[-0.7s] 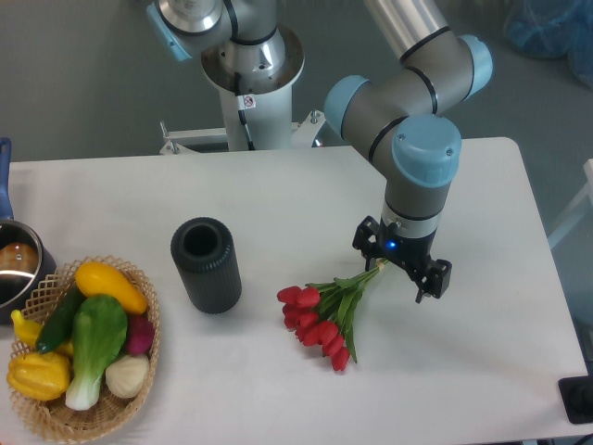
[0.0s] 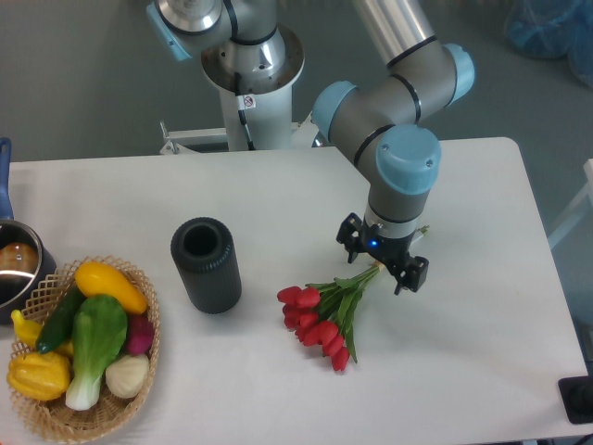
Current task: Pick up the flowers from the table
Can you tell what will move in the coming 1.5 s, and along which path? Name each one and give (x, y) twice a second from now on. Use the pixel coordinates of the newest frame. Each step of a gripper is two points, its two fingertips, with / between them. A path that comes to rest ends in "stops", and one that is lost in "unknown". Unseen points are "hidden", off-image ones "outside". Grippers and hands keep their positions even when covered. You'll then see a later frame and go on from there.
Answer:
robot gripper: (350, 261)/(397, 293) (340, 264)/(385, 296) (314, 288)/(357, 319) (312, 300)/(341, 321)

